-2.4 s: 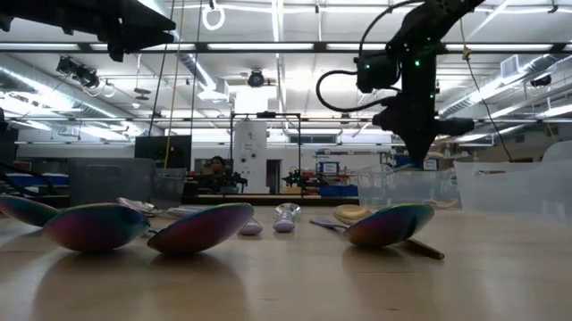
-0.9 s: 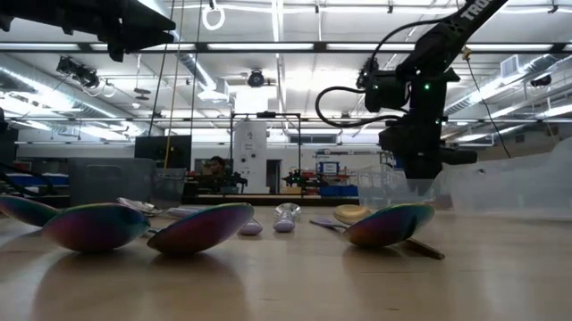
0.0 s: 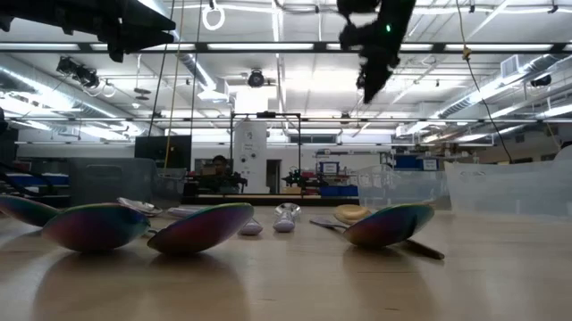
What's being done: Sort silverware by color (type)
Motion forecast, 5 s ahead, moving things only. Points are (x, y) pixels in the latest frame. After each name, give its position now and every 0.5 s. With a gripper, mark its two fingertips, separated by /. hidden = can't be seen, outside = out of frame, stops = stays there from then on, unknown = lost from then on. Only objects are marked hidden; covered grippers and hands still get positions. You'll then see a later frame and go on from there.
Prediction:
silver spoon with lilac handle: (248, 220) (248, 220) (248, 220) (248, 220) (248, 220) (248, 220) (248, 220) (248, 220) (250, 220) (252, 220) (269, 219)
silver spoon with lilac handle: (286, 218) (286, 218) (286, 218) (286, 218) (286, 218) (286, 218) (286, 218) (286, 218) (286, 218) (286, 218) (298, 217)
robot's right gripper: (364, 102)/(366, 101) (344, 36)/(348, 39) (338, 6)/(342, 12) outside/(328, 2) (307, 12)/(310, 19) (306, 34)/(310, 42) (302, 62)/(306, 70) (269, 125)/(275, 132) (242, 182)/(258, 182) (243, 206)/(259, 202) (264, 222)/(278, 217)

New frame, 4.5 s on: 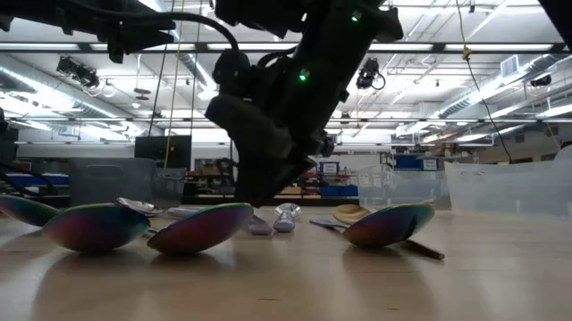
silver spoon with lilac handle: (252, 220) (269, 219) (276, 218) (285, 190) (295, 127) (314, 59) (351, 2) (387, 6) (404, 8) hidden hidden
silver spoon with lilac handle: (286, 218) (298, 217) (307, 217) stops
robot's right gripper: (243, 206)/(259, 202) (264, 222)/(278, 217) (276, 225)/(281, 224) (281, 189)/(284, 187) (303, 136)/(306, 134) (318, 50)/(320, 50) (351, 1)/(354, 2) (387, 8)/(390, 9) (407, 8)/(410, 9) outside outside

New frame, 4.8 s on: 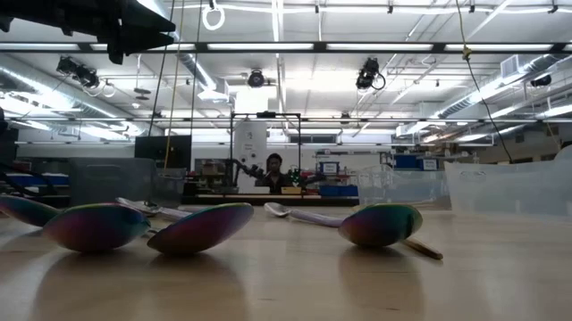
silver spoon with lilac handle: hidden hidden hidden hidden (494, 80) (501, 105) (508, 131) (517, 151) (520, 156) (522, 160) (523, 161)
robot's right gripper: outside outside (457, 5)/(458, 8) (480, 57)/(483, 59) (488, 83)/(491, 84) (504, 111)/(507, 112) (508, 127)/(511, 128) (522, 156)/(525, 156) (525, 158)/(528, 158) (526, 161)/(529, 161) (527, 162)/(531, 163)

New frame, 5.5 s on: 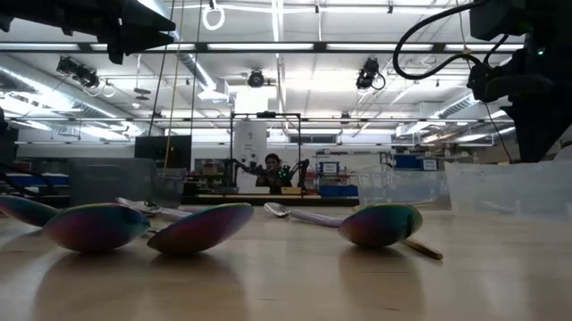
silver utensil with lilac handle: (184, 210) (184, 210) (184, 210) (184, 210) (184, 210) (184, 210) (184, 210) (185, 210) (186, 210) (188, 210) (197, 211)
robot's left gripper: (174, 41)/(176, 28) (174, 41)/(176, 28) (175, 38)/(176, 23) (181, 56)/(178, 38) (171, 107)/(173, 87) (184, 109)/(190, 95) (190, 153)/(192, 146) (182, 193)/(173, 196) (173, 225)/(160, 232) (167, 230)/(162, 232) (173, 220)/(168, 223)
robot's right gripper: (525, 162)/(532, 163) (525, 161)/(532, 161) (487, 132)/(494, 134) (390, 64)/(393, 72) outside outside outside outside outside stops

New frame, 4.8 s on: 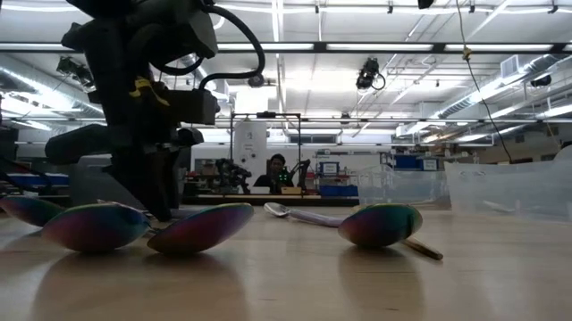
silver spoon with lilac handle: (164, 212) (178, 194) (204, 152) (225, 91) (246, 60) (279, 34) (310, 34) (325, 31) (336, 24) (340, 23) (341, 26)
silver utensil with lilac handle: (189, 210) (209, 211) stops
robot's left gripper: (166, 229)/(161, 232) (185, 198)/(181, 201) (207, 153)/(203, 155) (232, 94)/(229, 96) (251, 56)/(250, 60) (286, 31)/(286, 35) (310, 37)/(311, 41) (329, 30)/(329, 33) (339, 23)/(338, 27) (346, 19)/(345, 22) (347, 19)/(347, 22)
robot's right gripper: outside outside outside outside outside outside outside (364, 0)/outside (362, 5)/outside (362, 7)/(362, 3) (361, 6)/(360, 5)

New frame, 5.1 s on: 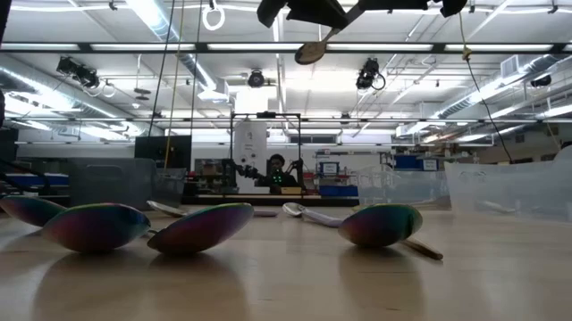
silver spoon with lilac handle: (341, 27) (348, 37) (356, 47) (365, 53) (382, 59) (428, 83) (475, 106) (499, 130) (509, 155) (523, 172) (537, 187)
robot's left gripper: (346, 21)/(346, 24) (336, 21)/(335, 30) (301, 54)/(299, 61) (282, 94)/(279, 101) (275, 126)/(271, 135) (266, 80)/(264, 85) (259, 58)/(258, 60) (254, 46)/(253, 48) (253, 47)/(252, 48) stops
robot's right gripper: (360, 6)/(360, 5) (360, 6)/(360, 4) (367, 19)/(367, 17) (381, 37)/(382, 36) (388, 35)/(389, 35) (408, 51)/(409, 52) (463, 77)/(464, 78) (490, 104)/(492, 104) (503, 129)/(502, 128) (529, 136)/(528, 136) outside

